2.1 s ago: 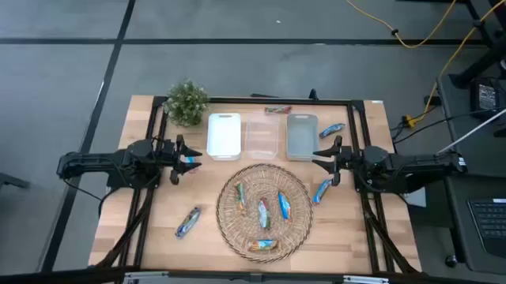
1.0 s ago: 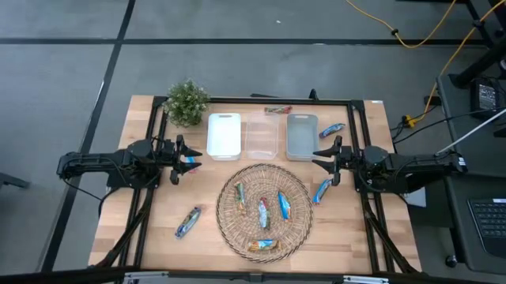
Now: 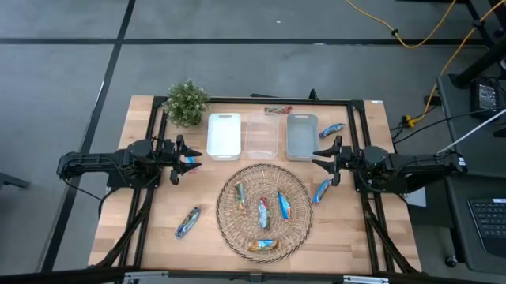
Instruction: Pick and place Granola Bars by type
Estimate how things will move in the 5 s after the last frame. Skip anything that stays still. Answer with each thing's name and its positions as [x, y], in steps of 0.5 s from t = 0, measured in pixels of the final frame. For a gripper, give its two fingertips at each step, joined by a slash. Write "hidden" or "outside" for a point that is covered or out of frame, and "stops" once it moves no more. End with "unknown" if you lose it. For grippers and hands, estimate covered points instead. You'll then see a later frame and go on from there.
blue granola bar: [189, 159] [189, 159] [189, 159] [189, 159] [189, 159] [189, 159] [189, 158] [188, 158] [187, 144] [186, 120] [183, 95]
robot's left gripper: [203, 156]/[202, 164] [203, 156]/[202, 164] [202, 148]/[203, 157] [191, 127]/[193, 135] [174, 91]/[180, 98] [177, 124]/[184, 128] [182, 156]/[194, 158] [182, 159]/[195, 160] [187, 159]/[191, 160] [204, 153]/[205, 153] [181, 97]/[182, 97]
robot's right gripper: [312, 160]/[313, 153] [312, 161]/[313, 154] [312, 159]/[313, 152] [317, 152]/[317, 145] stops

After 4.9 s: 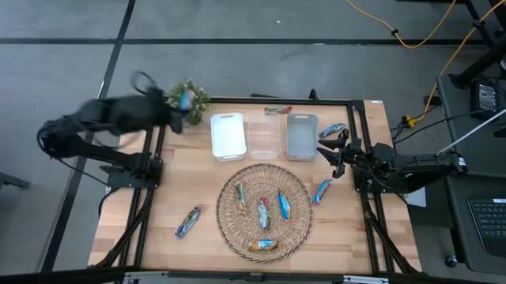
blue granola bar: [185, 102] [188, 75] [224, 78] [230, 124] [228, 131] [227, 137] stops
robot's left gripper: [189, 109]/[189, 109] [195, 76]/[196, 77] [224, 82]/[225, 82] [231, 126]/[231, 126] [229, 127]/[233, 130] [231, 117]/[236, 122] [200, 150]/[199, 155] [190, 200]/[194, 207] [187, 213]/[192, 221] [183, 220]/[191, 227] [182, 221]/[190, 228]

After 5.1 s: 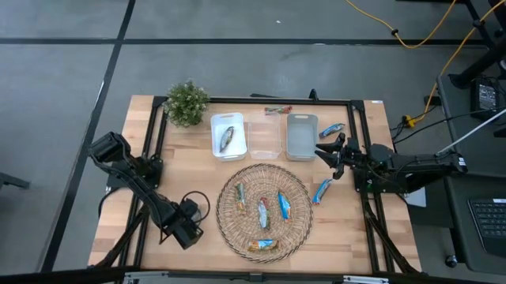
dark blue and silver granola bar: [188, 222] [196, 212] [205, 159] [221, 117] [256, 83] [267, 93] [267, 120] [263, 137] [258, 142] stops
robot's left gripper: [182, 224]/[189, 229] [195, 222]/[196, 223] [212, 161]/[213, 162] [214, 121]/[214, 121] [259, 83]/[259, 84] [266, 105]/[267, 105] [267, 122]/[267, 123] [263, 123]/[267, 128] [237, 131]/[240, 139] [222, 147]/[222, 157] [234, 167]/[231, 176]

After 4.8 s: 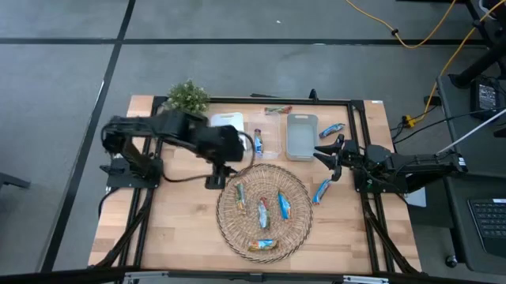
orange granola bar: [240, 198] [240, 198] [240, 198] [240, 197] [240, 196] hidden [250, 122] [268, 118] [286, 111] [289, 106] [288, 103]
robot's left gripper: [238, 163]/[236, 173] [239, 184]/[234, 191] [237, 187]/[231, 196] [243, 182]/[234, 193] [241, 184]/[235, 190] [238, 172]/[238, 173] [244, 130]/[244, 132] [261, 121]/[262, 122] [282, 107]/[282, 109] [285, 111]/[286, 113] [286, 115]/[287, 117]
robot's right gripper: [314, 154]/[315, 148] [313, 154]/[315, 148] [313, 154]/[314, 148] [313, 155]/[314, 149] [313, 156]/[314, 150] [313, 156]/[314, 150] [313, 154]/[314, 148] [327, 136]/[329, 127] [311, 128]/[314, 110] [286, 122]/[289, 104] [287, 110]/[292, 93]

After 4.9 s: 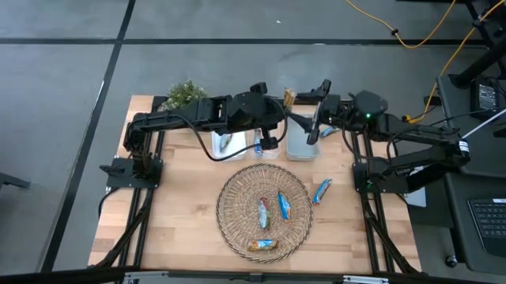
orange granola bar: [288, 103] [291, 104] [294, 106] [300, 109] [319, 118] [317, 117] [312, 121] [307, 125] [303, 130] [299, 136] [299, 136]
robot's left gripper: [286, 114]/[286, 116] [287, 114]/[288, 116] [287, 114]/[287, 116] [267, 120]/[271, 135] [238, 110]/[243, 125] [234, 126]/[235, 141] [236, 129]/[236, 143] [236, 129]/[236, 143] [236, 132]/[237, 146] [236, 137]/[237, 151] [236, 146]/[235, 160]
robot's right gripper: [287, 111]/[292, 94] [287, 110]/[289, 100] [287, 110]/[288, 108] [298, 112]/[298, 111] [317, 118]/[317, 117] [315, 116]/[315, 116] [307, 111]/[308, 111] [303, 123]/[305, 120] [306, 130]/[312, 124] [324, 159]/[330, 156] [326, 179]/[332, 178]

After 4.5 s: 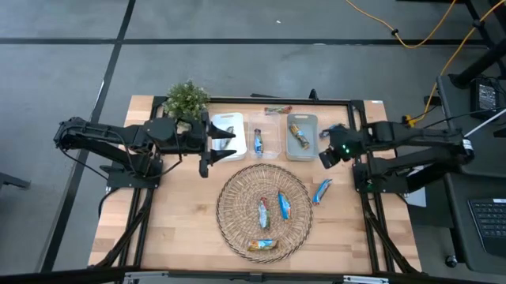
blue granola bar with red ends: [322, 191] [322, 191] [322, 191] [322, 191] [320, 190] [320, 190] [322, 187] [321, 165] [309, 136] [278, 135] [271, 133]
robot's left gripper: [236, 137]/[237, 151] [236, 146]/[235, 160] [236, 153]/[233, 167] [236, 153]/[233, 166] [236, 152]/[233, 166] [236, 151]/[234, 165] [236, 151]/[234, 165] [236, 148]/[235, 162] [236, 146]/[235, 160] [258, 120]/[260, 134] [271, 120]/[273, 135]
robot's right gripper: [324, 159]/[330, 156] [326, 179]/[332, 178] [322, 189]/[333, 189] [317, 191]/[327, 191] [318, 189]/[328, 190] [314, 191]/[323, 191] [316, 192]/[318, 191] [317, 161]/[319, 159] [306, 134]/[306, 132] [271, 136]/[271, 134] [267, 134]/[267, 132]

